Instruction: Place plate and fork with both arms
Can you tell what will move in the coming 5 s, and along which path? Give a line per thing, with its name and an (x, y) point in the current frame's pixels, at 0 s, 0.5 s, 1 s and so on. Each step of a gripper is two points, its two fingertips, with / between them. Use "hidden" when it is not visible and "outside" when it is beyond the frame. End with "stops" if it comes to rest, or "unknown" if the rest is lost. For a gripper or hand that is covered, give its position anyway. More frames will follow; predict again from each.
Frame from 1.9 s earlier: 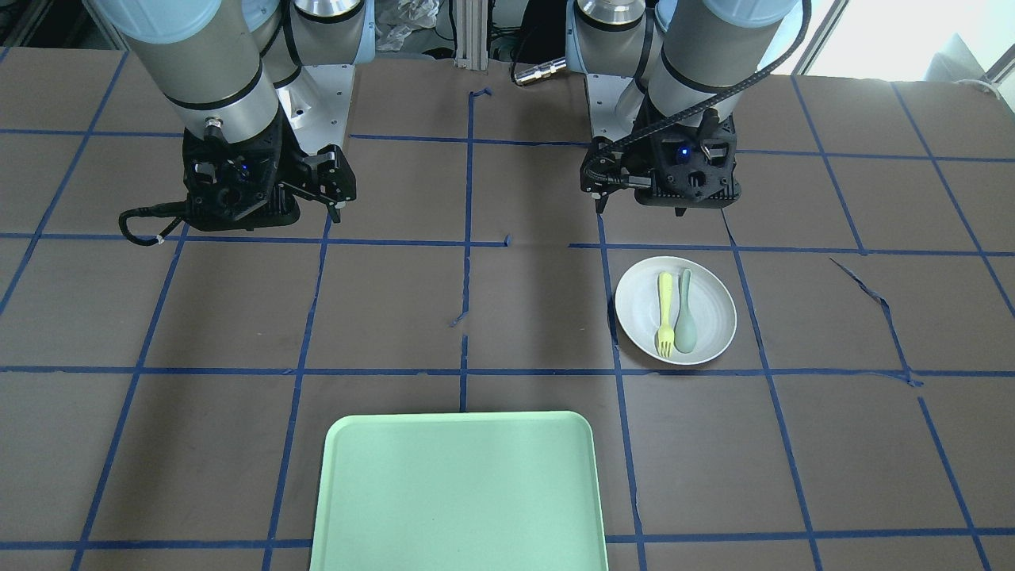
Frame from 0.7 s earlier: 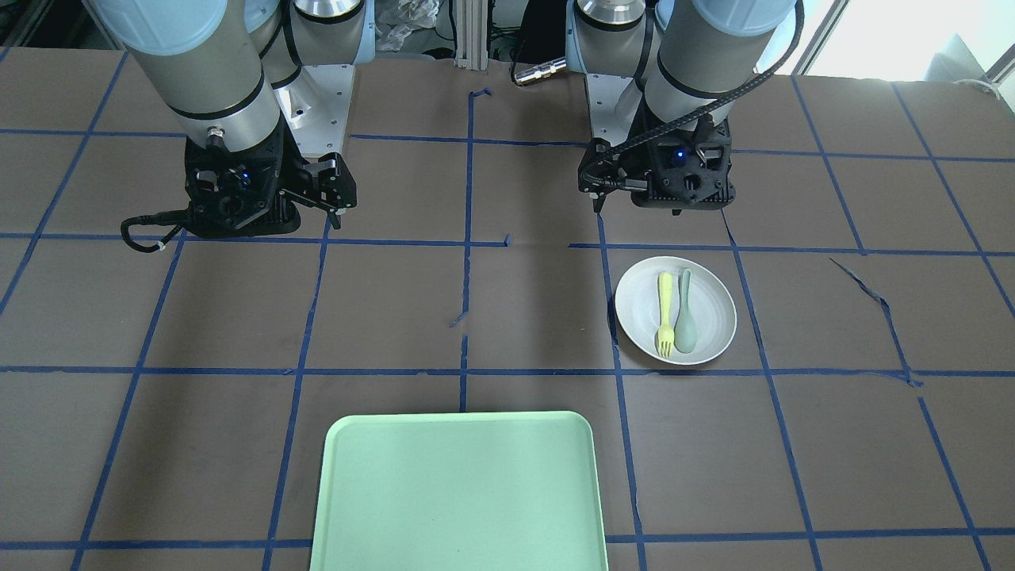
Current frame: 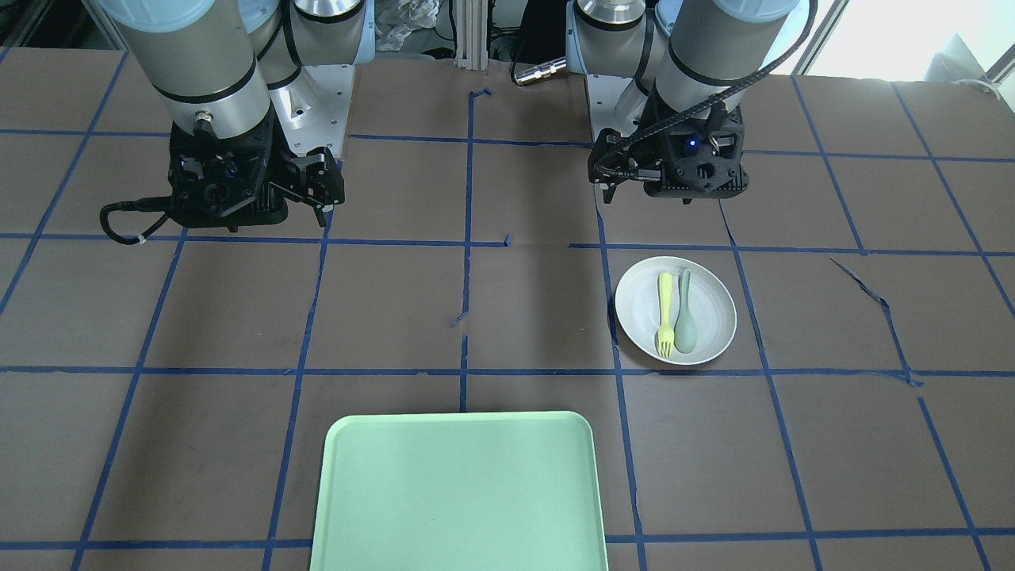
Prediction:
white round plate: (676, 309) (676, 309) (676, 309) (676, 309) (676, 309) (676, 309) (677, 309) (680, 309) (684, 310) (693, 314) (631, 369)
yellow plastic fork: (665, 314) (665, 314) (665, 314) (665, 314) (665, 314) (665, 314) (666, 314) (669, 314) (673, 314) (680, 319) (619, 374)
pale green spoon: (685, 314) (685, 314) (685, 314) (685, 314) (685, 314) (685, 314) (687, 314) (690, 314) (693, 314) (702, 317) (642, 371)
robot's left gripper: (680, 199)/(608, 199) (680, 200)/(608, 200) (672, 211)/(602, 210) (706, 229)/(638, 233) (777, 258)/(717, 263) (789, 289)/(739, 287) (763, 307)/(722, 305) (745, 310)/(718, 308) (735, 312)/(730, 312) (749, 311)/(746, 311) (758, 323)/(756, 323)
robot's right gripper: (321, 221)/(240, 225) (325, 199)/(244, 203) (329, 202)/(249, 206) (330, 210)/(251, 215) (331, 220)/(253, 224) (334, 226)/(257, 230) stops

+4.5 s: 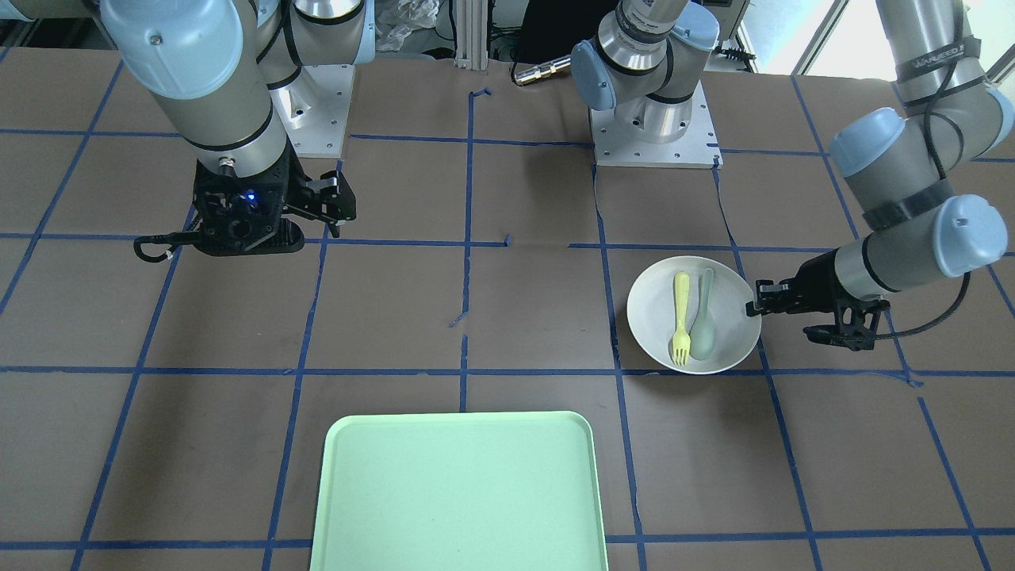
white round plate: (693, 314) (628, 372) (563, 431) (497, 489) (474, 496) (461, 498) (454, 497) stops
yellow plastic fork: (680, 319) (616, 377) (552, 436) (488, 494) (465, 502) (453, 504) (446, 503) stops
pale green spoon: (703, 317) (639, 374) (575, 430) (512, 486) (489, 494) (477, 496) stops
robot's left gripper: (750, 311)/(748, 310) (756, 325)/(755, 325) (675, 406)/(673, 407) (567, 466)/(565, 467) (531, 479)/(528, 479) (523, 484)/(511, 485) (594, 469)/(541, 472) (738, 400)/(674, 394) (762, 374)/(701, 366) stops
robot's right gripper: (334, 232)/(259, 236) (333, 232)/(258, 236) (334, 235)/(258, 239) (337, 240)/(262, 244) (337, 243)/(263, 247) (337, 249)/(262, 253) (339, 307)/(262, 311) (364, 395)/(298, 401) (426, 460)/(379, 467) (441, 474)/(400, 481) (455, 475)/(416, 481)

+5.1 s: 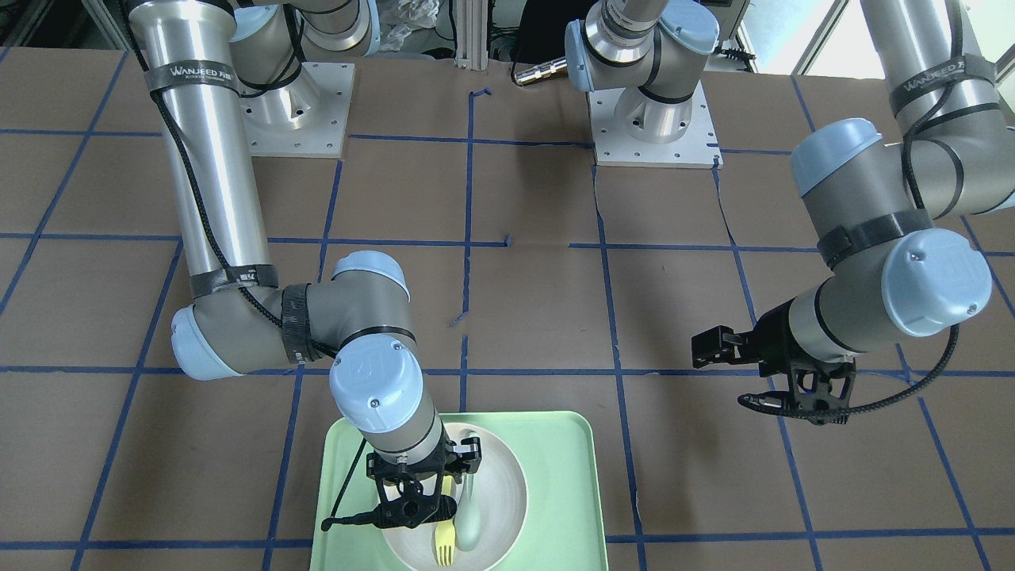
yellow plastic fork: (444, 503) (443, 505) (442, 507) (432, 510) (400, 516) (367, 521) (360, 517) stops
robot's left gripper: (757, 369)/(696, 361) (757, 369)/(697, 361) (758, 369)/(697, 361) (761, 368)/(700, 360) (763, 367)/(702, 359) (758, 363)/(697, 355) (751, 360)/(690, 352) (753, 357)/(691, 349) (726, 335)/(660, 331) (689, 277)/(621, 284) (683, 240)/(615, 253)
robot's right gripper: (456, 476)/(417, 481) (458, 480)/(420, 485) (452, 484)/(427, 486) (442, 486)/(429, 487) (435, 485)/(422, 486) (377, 502)/(364, 502) (368, 489)/(356, 490) (370, 480)/(339, 482) (353, 399)/(280, 401) (345, 284)/(264, 285) (366, 250)/(288, 252)

